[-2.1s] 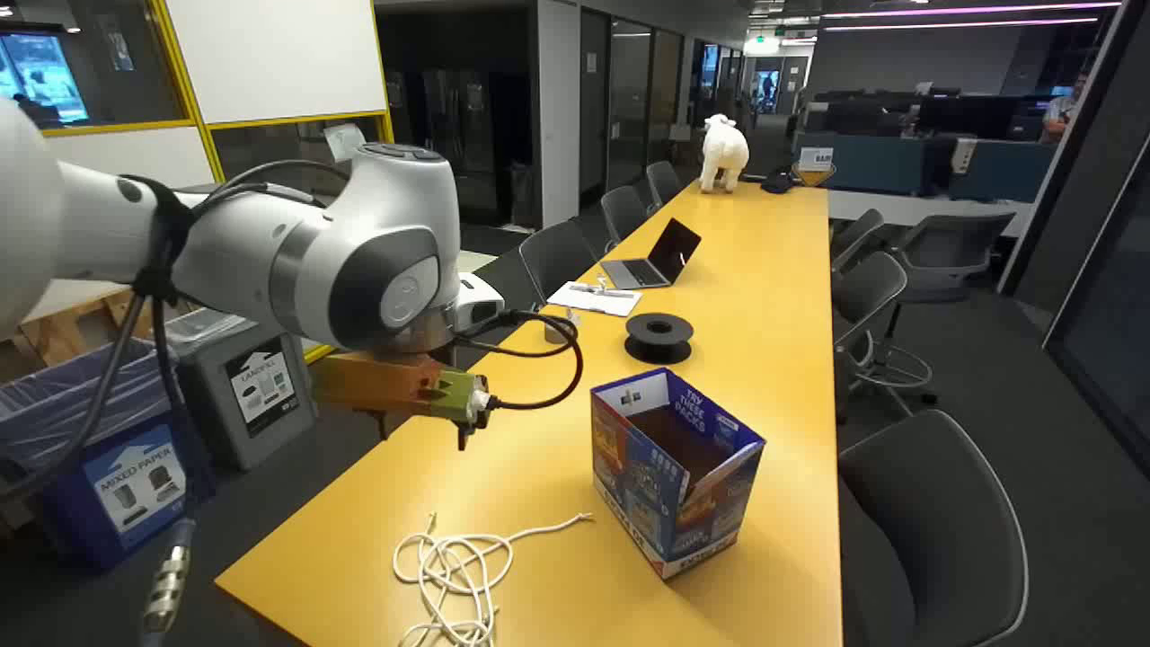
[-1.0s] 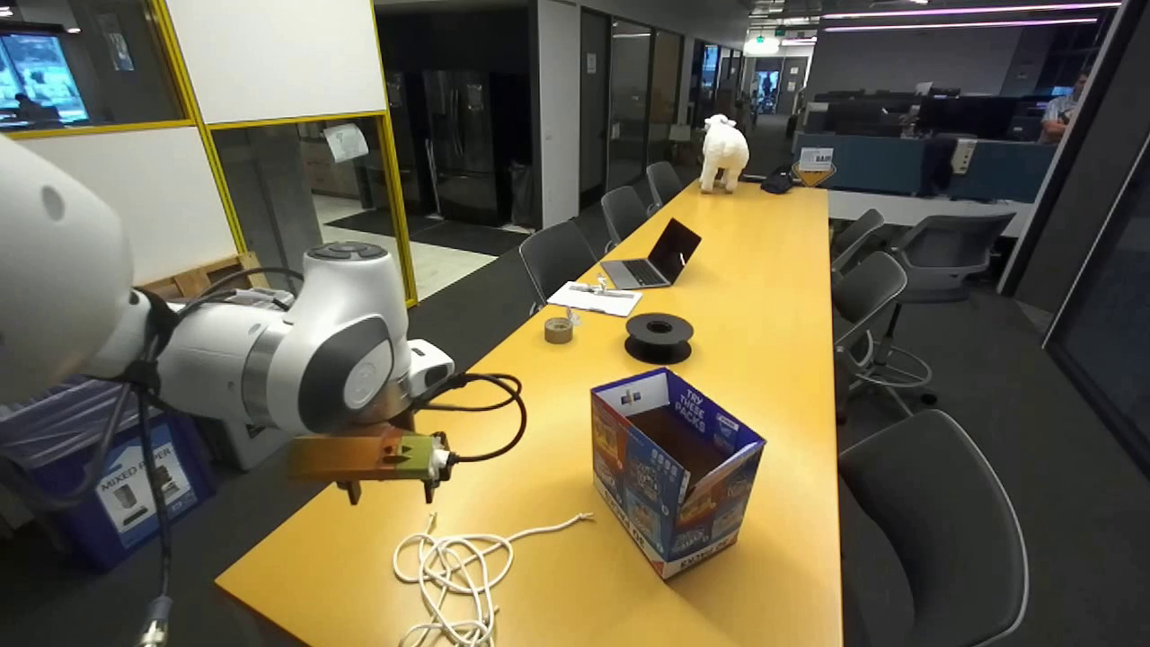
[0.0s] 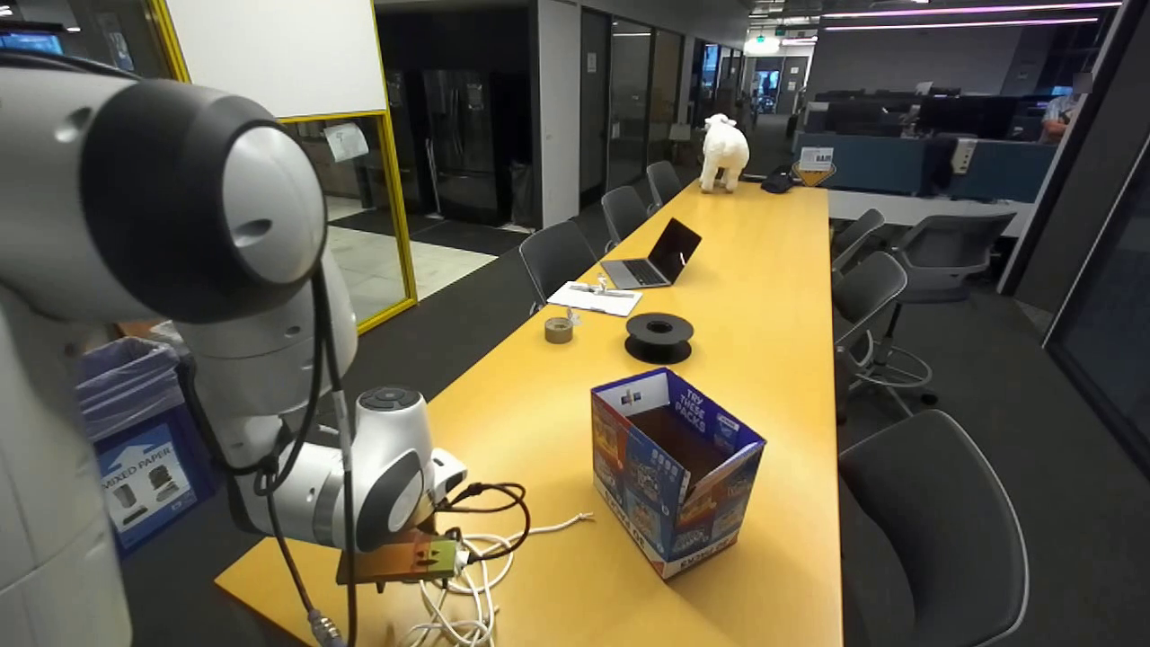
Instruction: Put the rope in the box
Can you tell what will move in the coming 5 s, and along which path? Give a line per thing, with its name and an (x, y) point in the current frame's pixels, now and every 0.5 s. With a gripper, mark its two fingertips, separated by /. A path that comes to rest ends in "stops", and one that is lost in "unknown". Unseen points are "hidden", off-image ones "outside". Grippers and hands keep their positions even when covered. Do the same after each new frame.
gripper: (442, 581)/(383, 586) (467, 576)/(412, 586) (478, 567)/(425, 580) stops

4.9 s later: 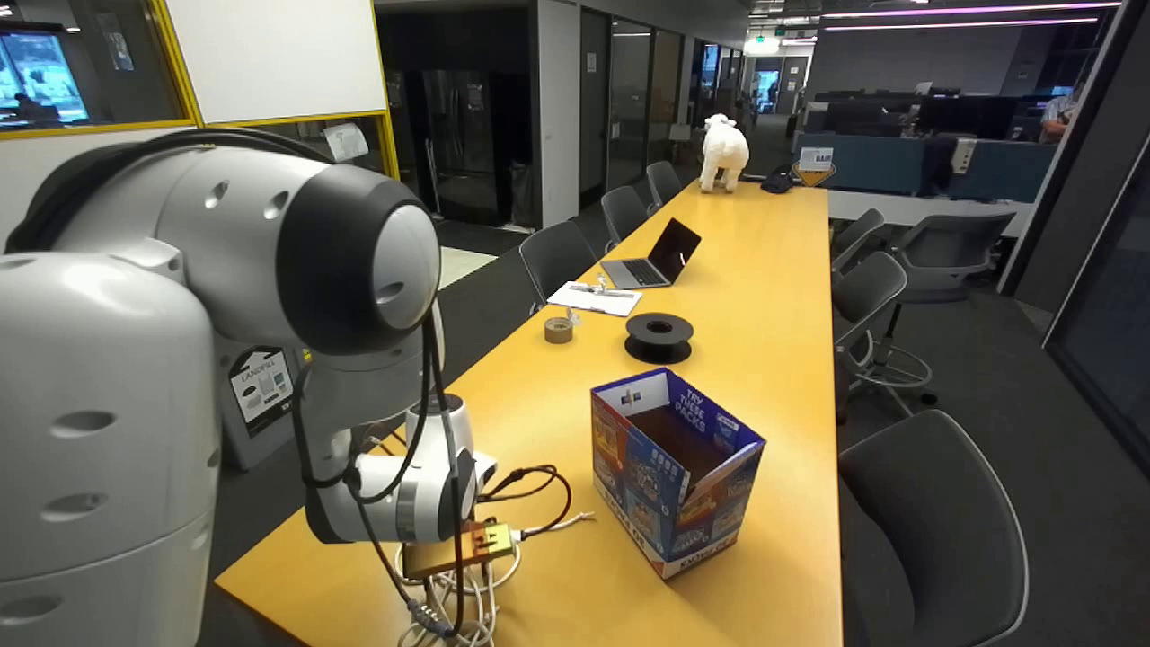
white rope: (462, 584) (467, 584) (488, 580) (510, 576) (562, 544) (593, 477) (610, 411) (654, 332) (681, 265) (706, 229) (729, 219)
gripper: (480, 569)/(428, 584) (469, 575)/(446, 581) (462, 578)/(456, 579) (499, 564)/(494, 565) (573, 501)/(568, 504) (617, 403)/(613, 406) (642, 327)/(638, 330) (680, 259)/(677, 261) (701, 184)/(698, 186) (727, 154)/(725, 156) (754, 146)/(753, 149)

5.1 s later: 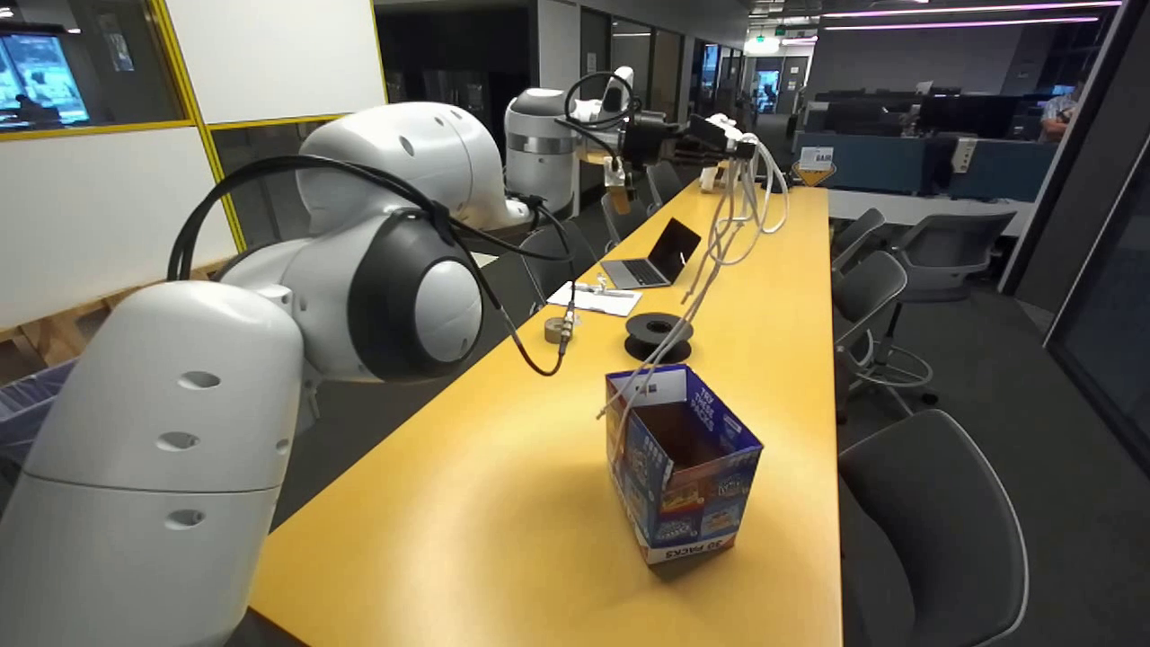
white rope: (735, 216) (747, 187) (742, 133) (727, 103) (722, 88) (729, 98) (727, 129) (723, 169) (720, 209) (701, 260) (686, 303)
gripper: (754, 147)/(753, 150) (757, 107)/(757, 109) (752, 37)/(753, 41) outside/(734, 1) outside outside outside (724, 48)/(726, 51) (735, 121)/(736, 124) (723, 191)/(722, 194) (718, 231)/(716, 234)

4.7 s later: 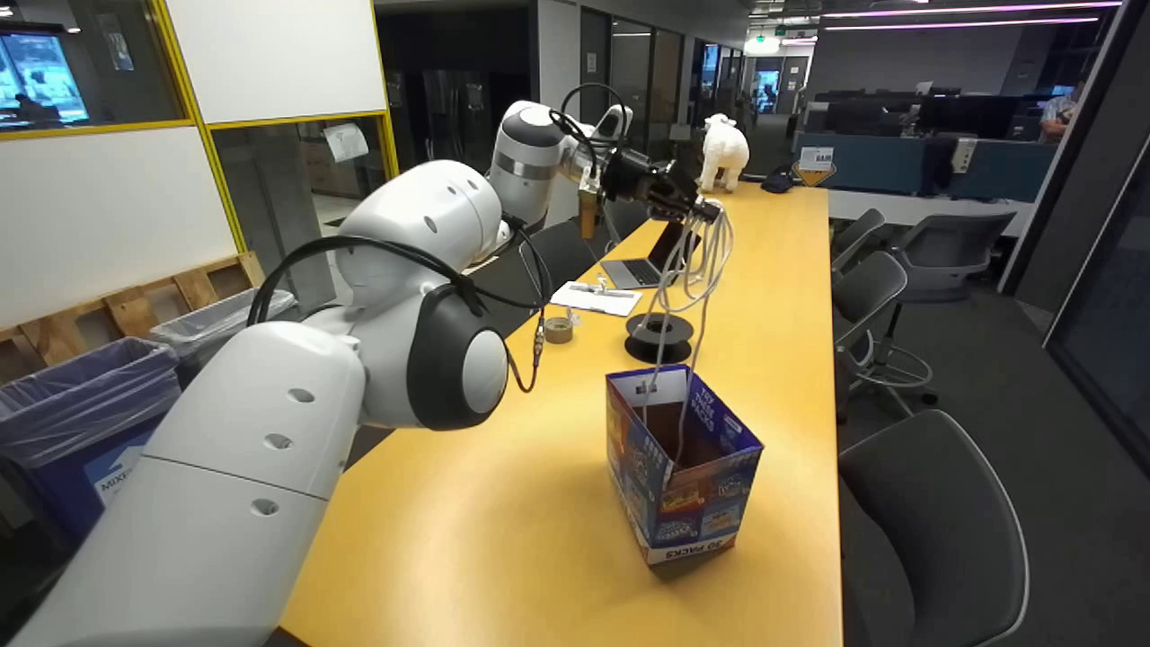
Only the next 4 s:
white rope: (690, 286) (682, 319) (676, 359) (674, 389) (674, 428) (679, 464) hidden hidden hidden
gripper: (719, 213)/(717, 216) (717, 255)/(714, 257) (705, 300)/(700, 301) (693, 332)/(688, 332) (680, 385)/(675, 384) (686, 417)/(669, 414) (703, 402)/(657, 395) (719, 355)/(663, 351) (694, 327)/(639, 322)

